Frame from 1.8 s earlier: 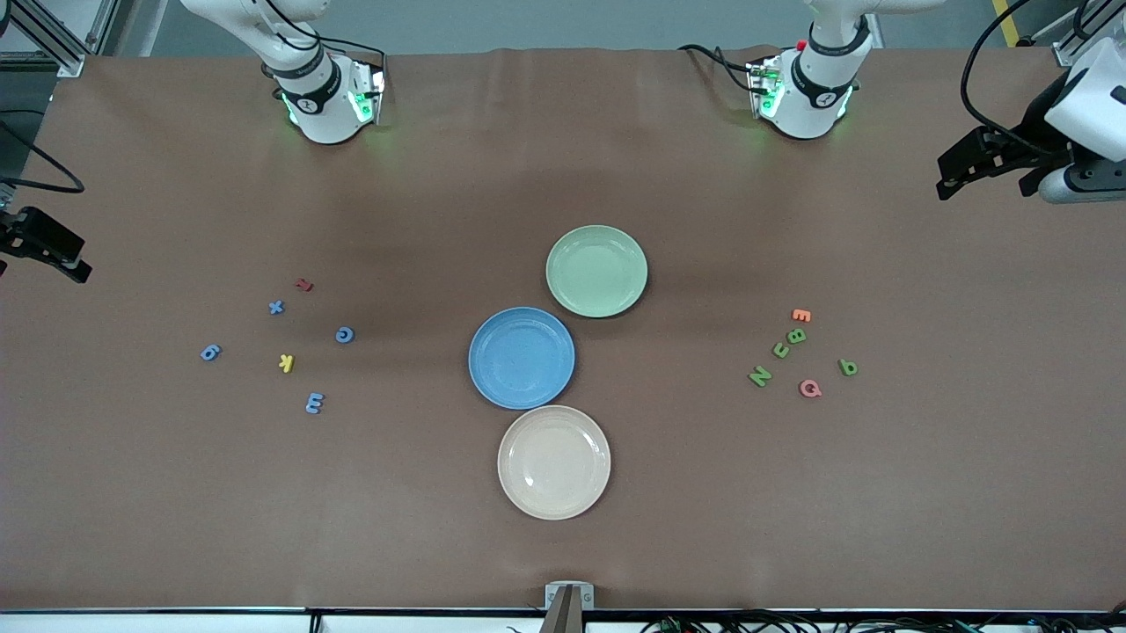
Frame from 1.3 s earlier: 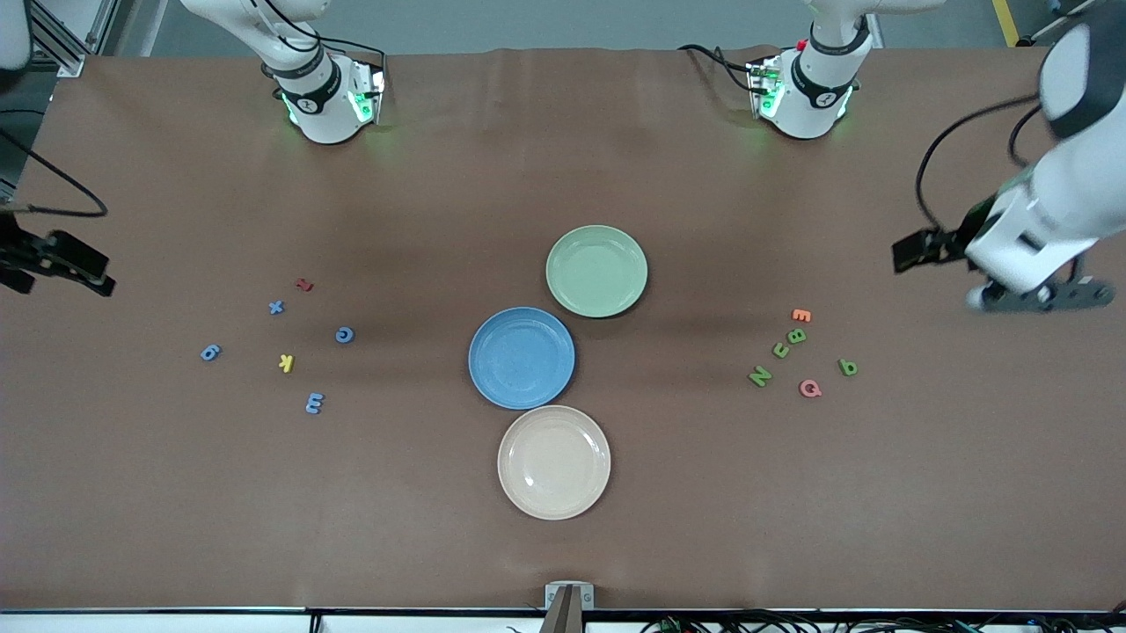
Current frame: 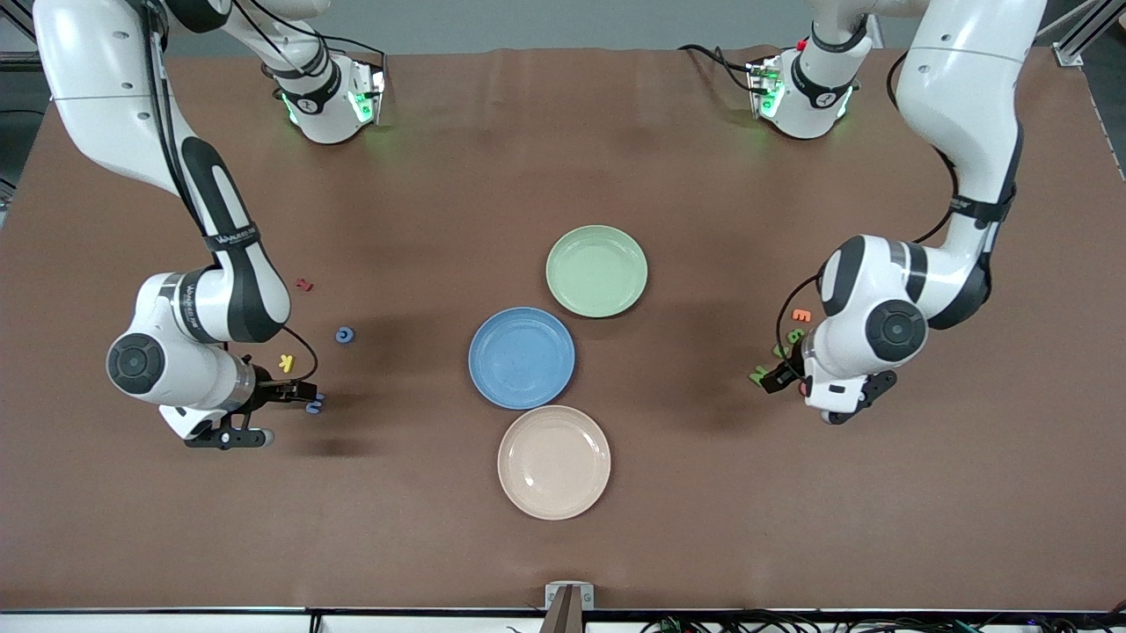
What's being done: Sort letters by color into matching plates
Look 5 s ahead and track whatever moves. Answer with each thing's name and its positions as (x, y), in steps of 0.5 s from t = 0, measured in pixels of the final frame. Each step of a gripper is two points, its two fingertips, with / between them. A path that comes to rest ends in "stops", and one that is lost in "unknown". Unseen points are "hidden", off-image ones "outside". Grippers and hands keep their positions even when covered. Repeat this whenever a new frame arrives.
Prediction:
blue letter E: (315, 403) hidden hidden hidden hidden hidden hidden hidden hidden hidden (521, 364)
robot's left gripper: (770, 380)/(807, 352) (757, 384)/(783, 359) (758, 382)/(778, 362) (758, 387)/(777, 367) (753, 389)/(772, 370) (755, 387)/(765, 376) (739, 375)/(751, 365) (702, 348)/(715, 337) (674, 324)/(686, 313) (641, 295)/(652, 284) (599, 280)/(613, 262)
robot's right gripper: (263, 398)/(310, 397) (284, 401)/(327, 403) (290, 404)/(328, 407) (300, 404)/(324, 406) (305, 406)/(318, 407) (301, 405)/(315, 406) (360, 385)/(374, 387) (449, 357)/(463, 361) (503, 360)/(516, 364) (507, 359)/(528, 365) (447, 334)/(496, 348)

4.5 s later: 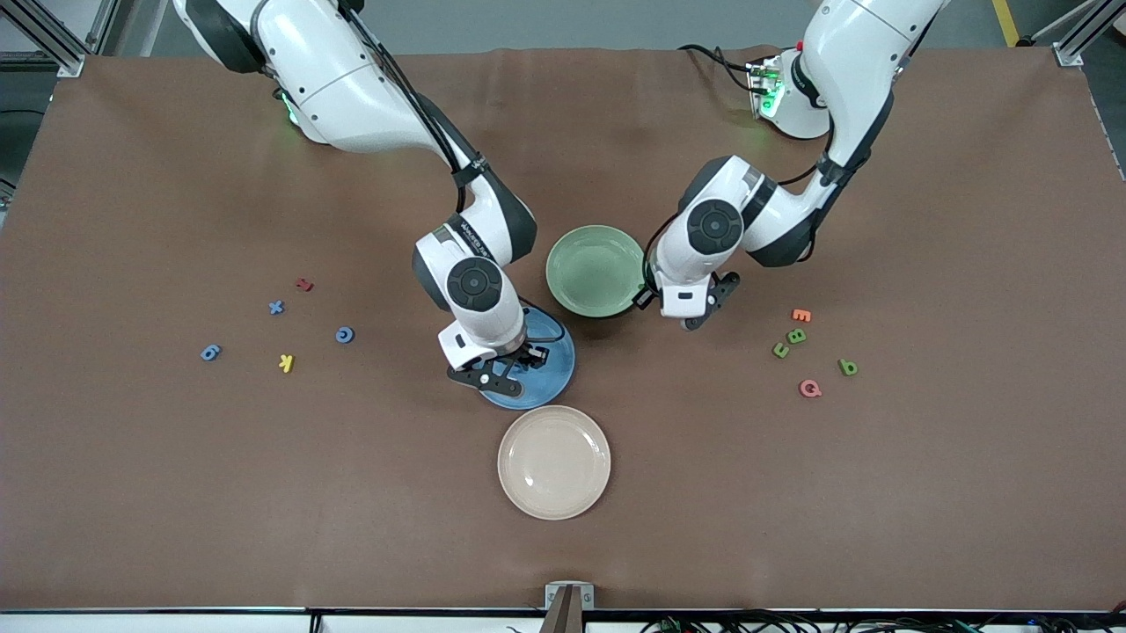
robot's left gripper: (644, 296)/(655, 285) (603, 281)/(616, 265) (615, 314)/(644, 282) (693, 361)/(732, 335) (768, 361)/(816, 348) (820, 357)/(866, 351) (832, 360)/(869, 353) (834, 369)/(868, 363) (837, 374)/(866, 368) (843, 373)/(856, 371) (811, 356)/(824, 354)
robot's right gripper: (508, 360)/(527, 364) (458, 336)/(507, 350) (303, 326)/(355, 333) (277, 328)/(325, 334) (283, 329)/(330, 334) (283, 332)/(330, 337) (288, 331)/(335, 336) (311, 328)/(354, 334) (322, 326)/(360, 332) (329, 332)/(360, 337) (336, 336)/(352, 339)

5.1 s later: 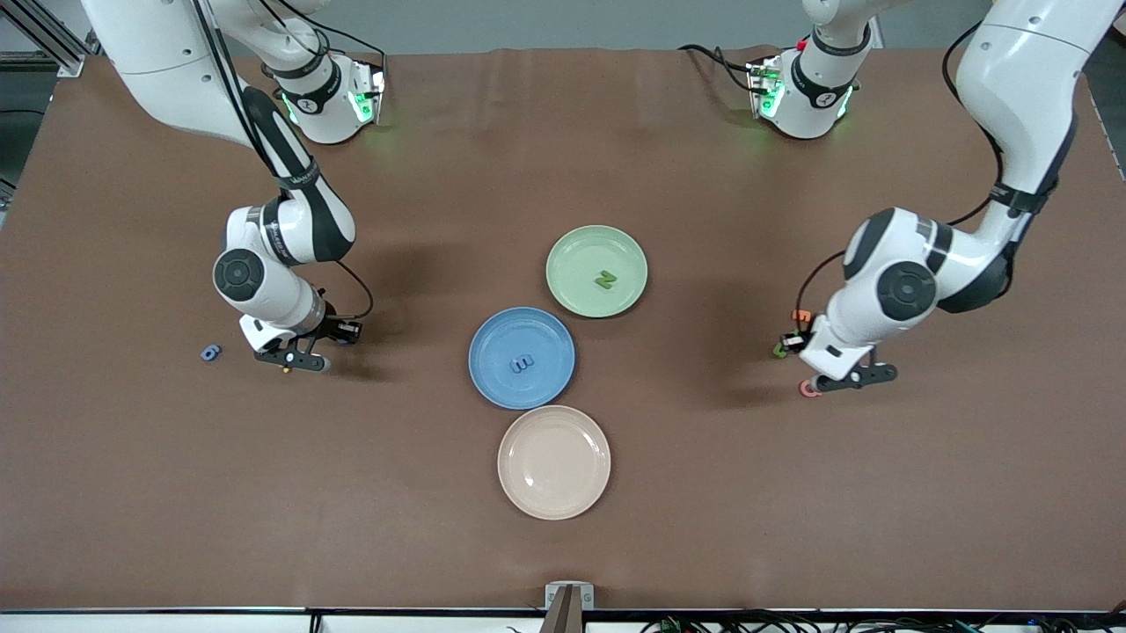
robot's left gripper: (794, 349)/(807, 347) (707, 319)/(719, 314) (641, 292)/(652, 286) (597, 278)/(614, 264) (634, 333)/(667, 304) (732, 381)/(773, 356) (808, 376)/(854, 358) (820, 359)/(863, 339) (804, 354)/(844, 332) (799, 348)/(831, 334) (786, 335)/(816, 323)
robot's right gripper: (336, 336)/(352, 339) (340, 340)/(357, 344) (418, 340)/(437, 345) (489, 348)/(506, 352) (500, 340)/(522, 344) (466, 325)/(515, 335) (300, 322)/(354, 328) (175, 325)/(227, 326) (123, 338)/(174, 336) (157, 352)/(199, 351) (173, 354)/(208, 353)

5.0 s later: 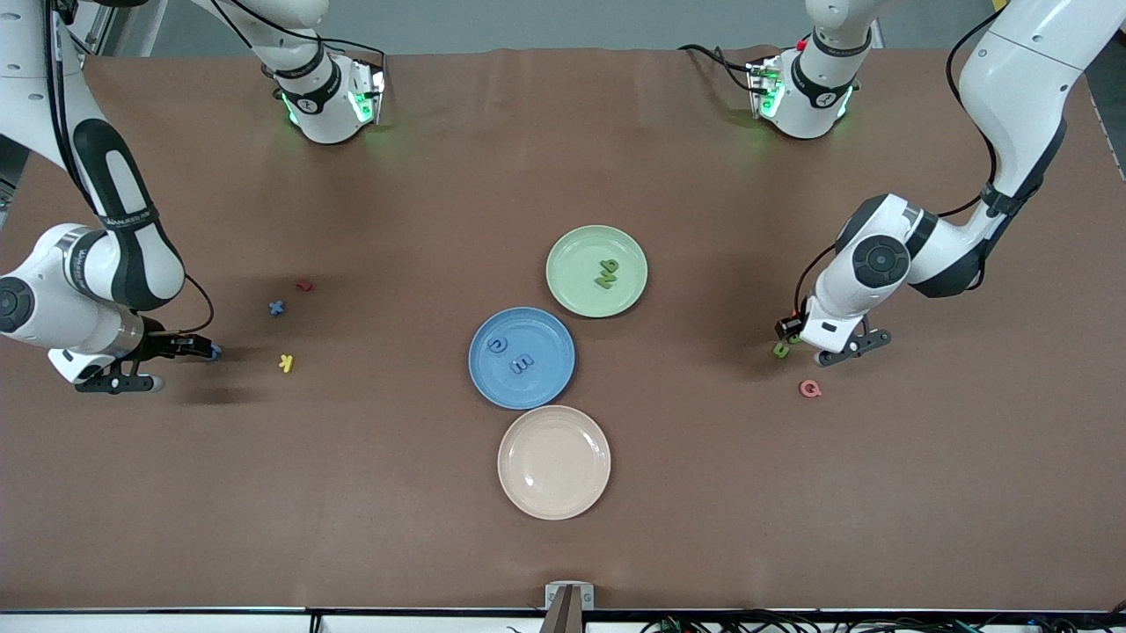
green capital letter B: (795, 336) hidden hidden hidden hidden hidden hidden (725, 331) (693, 319) hidden hidden
robot's left gripper: (787, 335)/(817, 324) (778, 330)/(808, 320) (778, 334)/(808, 324) (780, 340)/(811, 331) (779, 341)/(808, 333) (786, 341)/(803, 336) (777, 346)/(793, 342) (733, 338)/(749, 333) (683, 321)/(699, 315) (627, 296)/(642, 289) (592, 277)/(612, 265)
robot's right gripper: (173, 354)/(207, 353) (182, 354)/(215, 353) (189, 356)/(221, 355) (195, 357)/(219, 357) (204, 358)/(213, 358) (200, 359)/(217, 358) stops

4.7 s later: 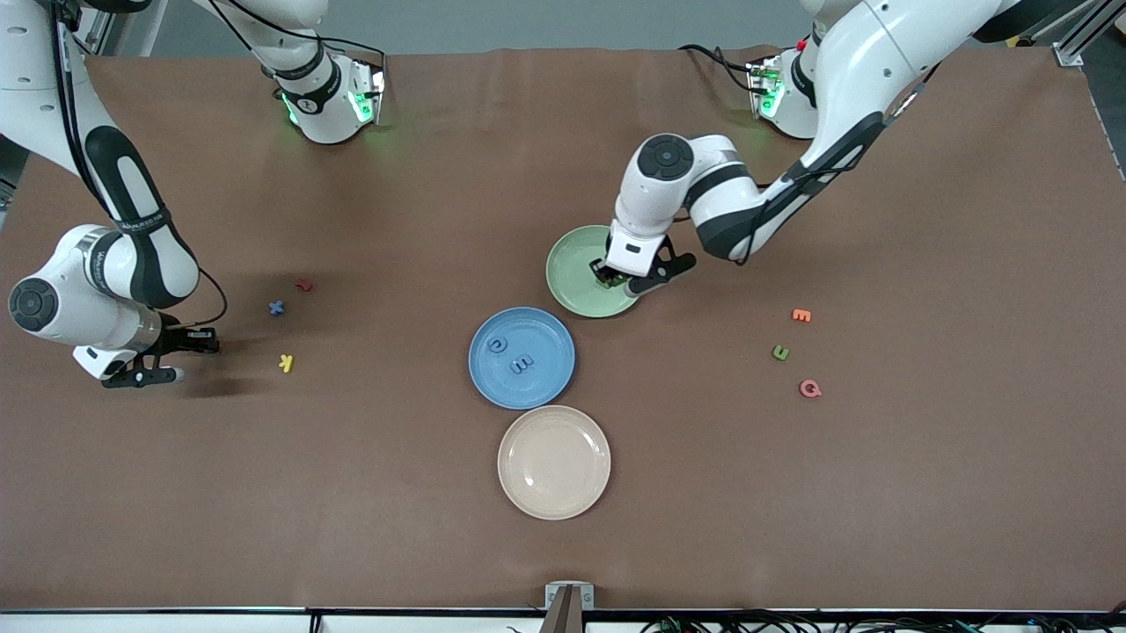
robot's left gripper: (609, 282)/(623, 275) (589, 290)/(621, 269) (651, 342)/(690, 315) (734, 379)/(772, 350) (782, 386)/(822, 360) (787, 379)/(826, 356) (761, 364)/(797, 346) (768, 358)/(796, 345) (775, 358)/(800, 345) (778, 356)/(790, 350) (766, 359)/(778, 353)
robot's right gripper: (201, 348)/(214, 346) (188, 347)/(201, 346) (221, 351)/(236, 350) (390, 338)/(405, 340) (474, 342)/(487, 344) (512, 335)/(525, 337) (521, 329)/(533, 331) (509, 337)/(534, 342) (418, 317)/(468, 331) (267, 299)/(319, 303) (192, 311)/(240, 306)

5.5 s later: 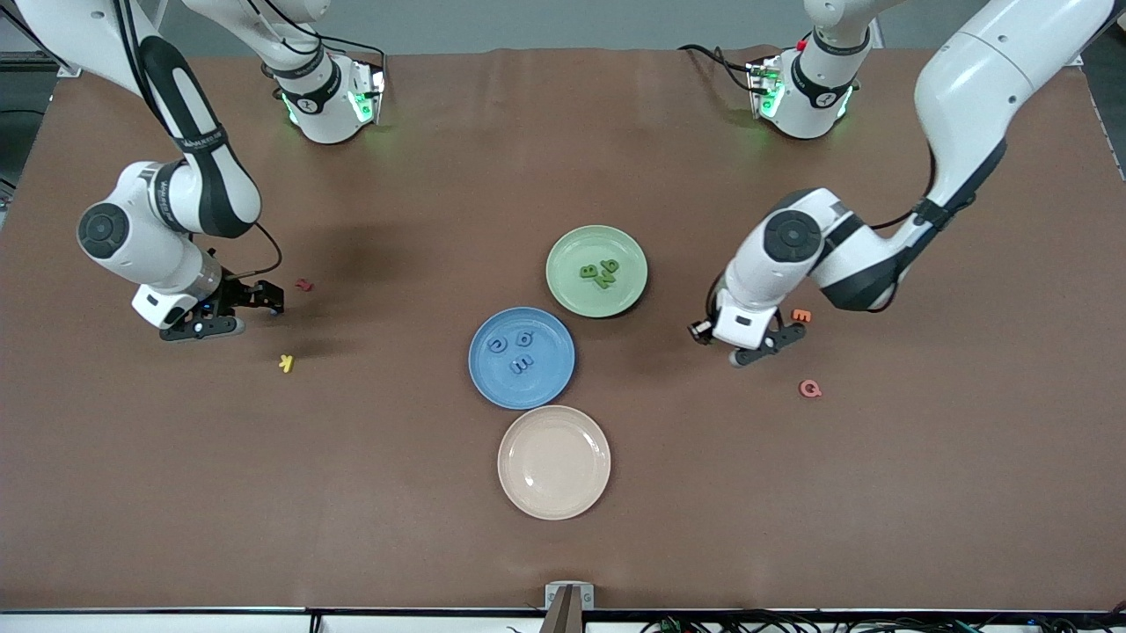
robot's left gripper: (705, 341)/(717, 335) (635, 303)/(648, 297) (603, 278)/(620, 269) (619, 317)/(657, 292) (680, 365)/(722, 339) (734, 382)/(780, 356) (787, 398)/(838, 373) (845, 378)/(901, 352) (930, 297)/(994, 280) (952, 246)/(1021, 233) (952, 237)/(1021, 225)
robot's right gripper: (233, 315)/(278, 308) (242, 317)/(285, 311) (252, 314)/(286, 309) (258, 311)/(284, 307) (263, 310)/(278, 309) (265, 310)/(276, 309) (257, 321)/(269, 319) (324, 327)/(338, 328) (468, 343)/(480, 347) (511, 367)/(522, 371) (537, 351)/(549, 355)

